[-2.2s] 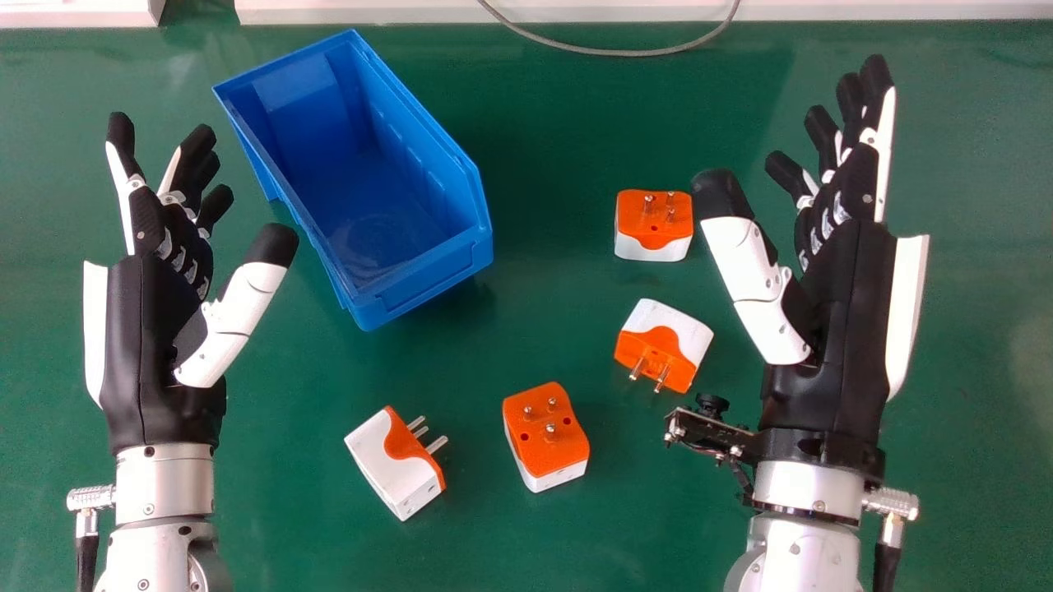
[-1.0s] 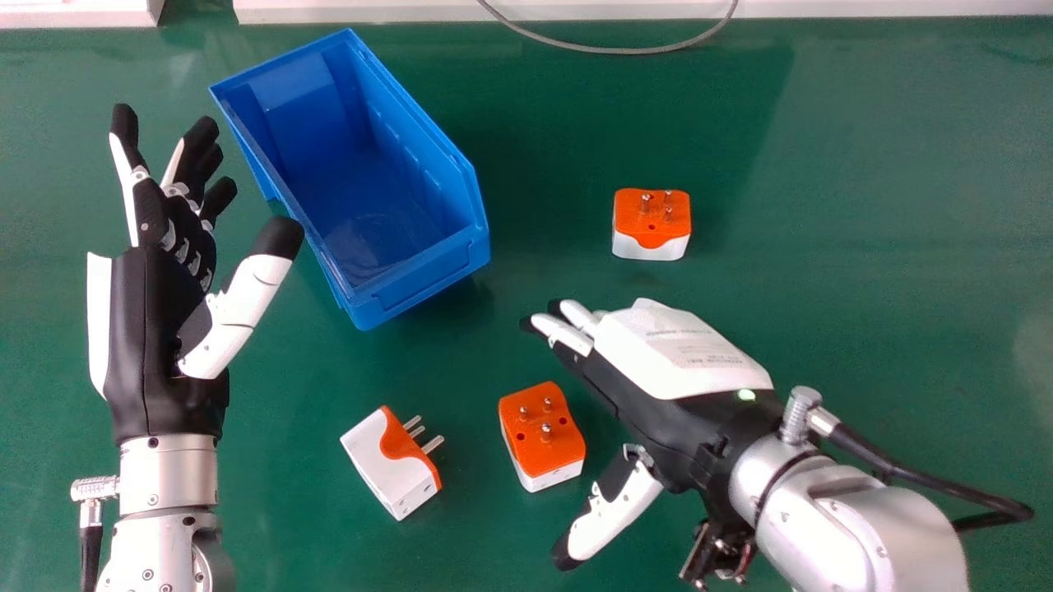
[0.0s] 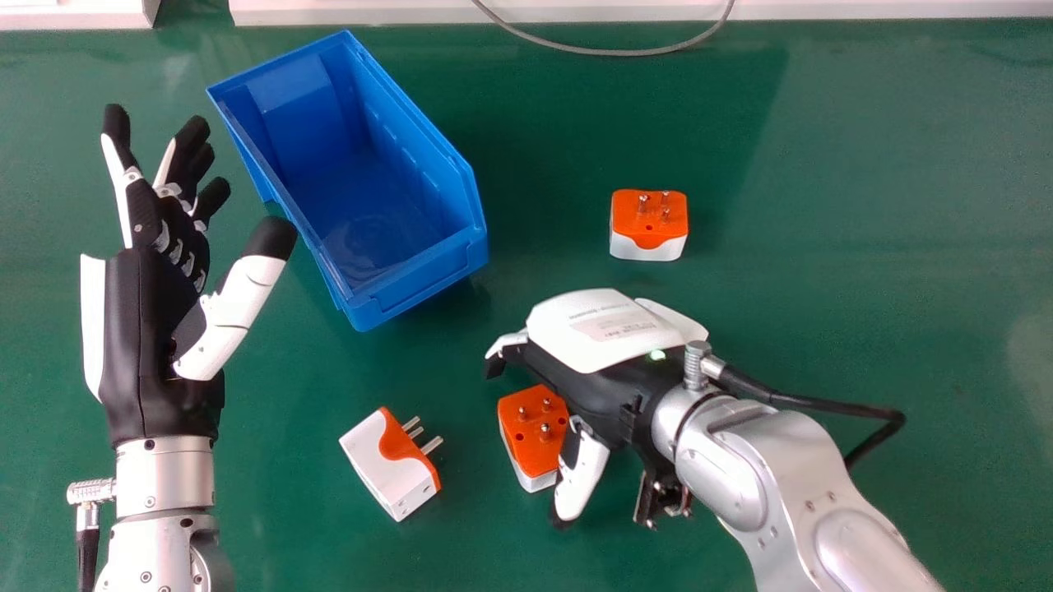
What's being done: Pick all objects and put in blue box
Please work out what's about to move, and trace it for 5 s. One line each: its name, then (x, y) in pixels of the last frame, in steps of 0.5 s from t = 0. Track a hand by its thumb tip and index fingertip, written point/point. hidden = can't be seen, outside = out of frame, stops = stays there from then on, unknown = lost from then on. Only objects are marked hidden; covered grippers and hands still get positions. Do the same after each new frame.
orange and white plug adapter: (543, 436) (519, 430) (498, 419) (484, 355) (447, 183) (372, 112) (392, 151) (334, 173) (327, 159) stops
left robot hand: (280, 227)/(117, 113) (278, 227)/(114, 113) (276, 227)/(112, 113) (278, 227)/(111, 113) (282, 223)/(113, 108) (276, 212)/(106, 98) (268, 206)/(95, 92) (274, 209)/(104, 93) (280, 217)/(111, 96) (280, 222)/(112, 102) (280, 225)/(112, 105)
right robot hand: (559, 520)/(492, 370) (526, 500)/(480, 375) (496, 479)/(468, 373) (480, 421)/(452, 304) (440, 263)/(410, 126) (378, 184)/(329, 59) (411, 209)/(354, 109) (359, 176)/(324, 38) (409, 219)/(435, 14) (576, 362)/(586, 106) (644, 443)/(619, 251)

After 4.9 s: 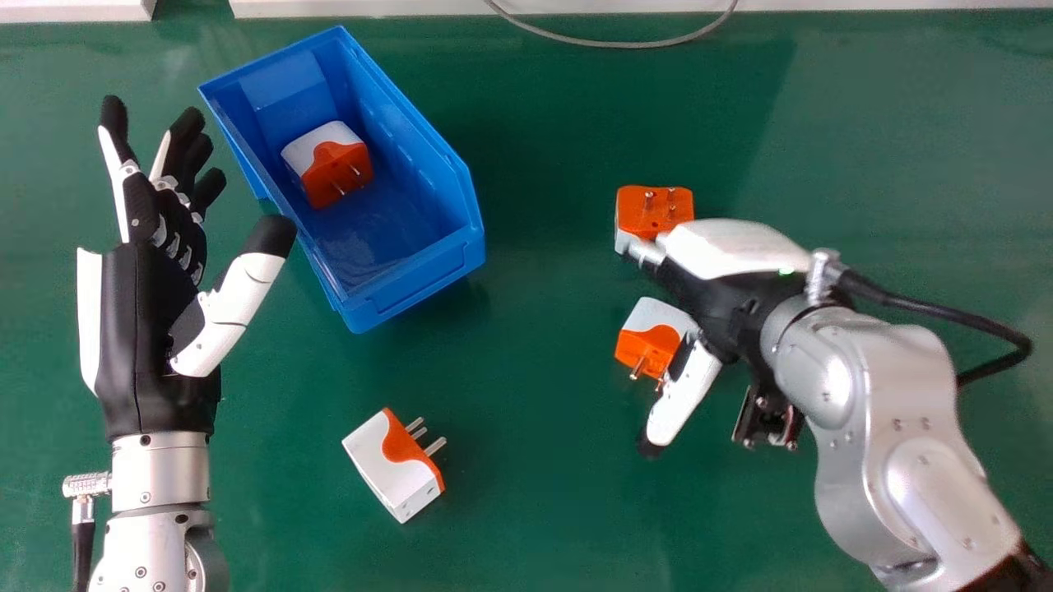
orange and white plug adapter: (663, 345) (644, 343) (625, 340) (605, 337) (501, 239) (397, 141) (349, 128) (378, 222) (370, 232) stops
right robot hand: (650, 447)/(624, 248) (621, 424)/(602, 260) (592, 400)/(580, 272) (563, 377)/(558, 285) (461, 290)/(450, 190) (359, 203)/(343, 96) (311, 172)/(268, 46) (331, 204)/(256, 51) (299, 153)/(296, 8) (524, 135)/(585, 0) (589, 193)/(631, 59)

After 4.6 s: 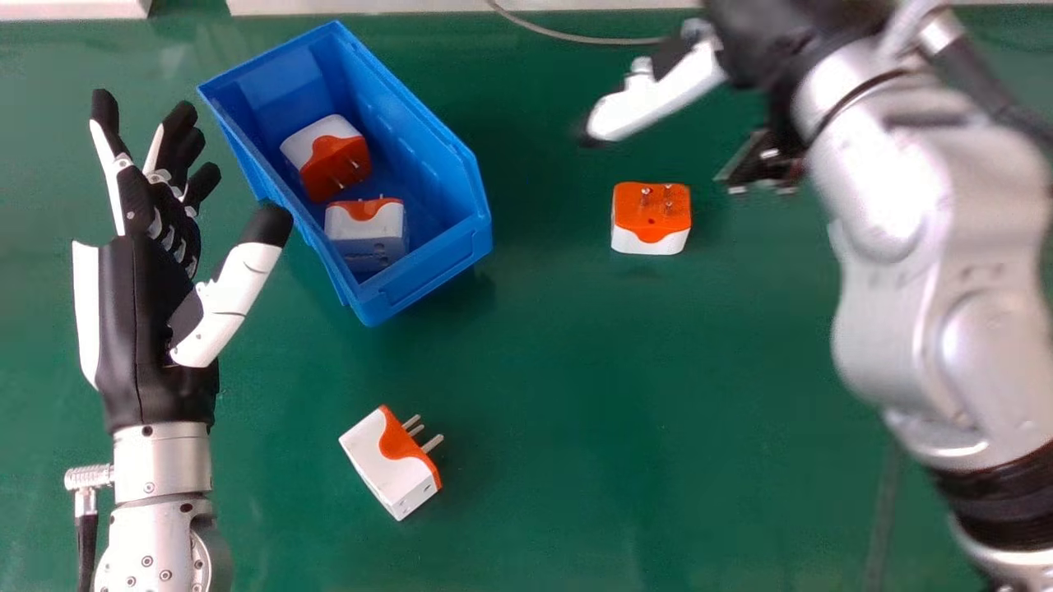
orange and white plug adapter: (653, 224) (642, 231) (630, 239) (618, 259) (600, 258) (537, 201) (418, 144) (327, 109) (347, 161) (367, 179) (367, 179)
right robot hand: (582, 133)/(655, 0) (590, 208)/(625, 74) (598, 282)/(595, 148) (591, 323)/(573, 213) (564, 297)/(555, 221) (503, 247)/(489, 161) (387, 197)/(367, 98) (302, 164)/(277, 58) (339, 197)/(311, 109) (280, 176)/(263, 0) (351, 384)/(284, 254)

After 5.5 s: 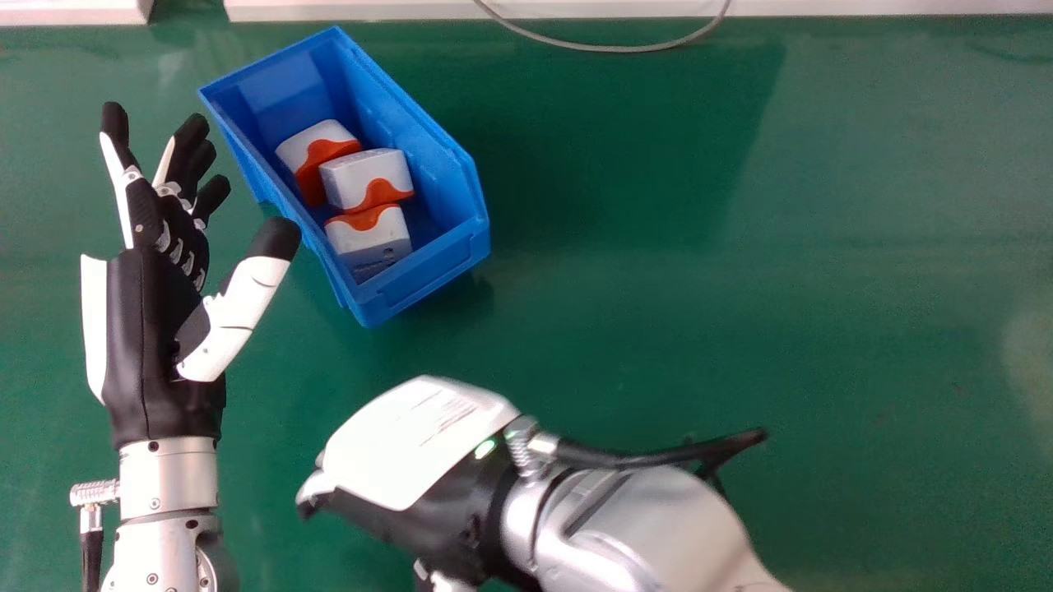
orange and white plug adapter: hidden hidden hidden (390, 462) (380, 470) (371, 477) (375, 385) (400, 142) (412, 91) (415, 168) (420, 199)
right robot hand: (423, 590)/(304, 508) (400, 590)/(276, 505) (402, 583)/(300, 492) (411, 572)/(337, 475) (398, 568)/(325, 465) (385, 565)/(312, 455) (378, 466)/(317, 349) (382, 223)/(348, 100) (377, 138)/(345, 0) (368, 158)/(318, 0) (360, 159)/(381, 0)

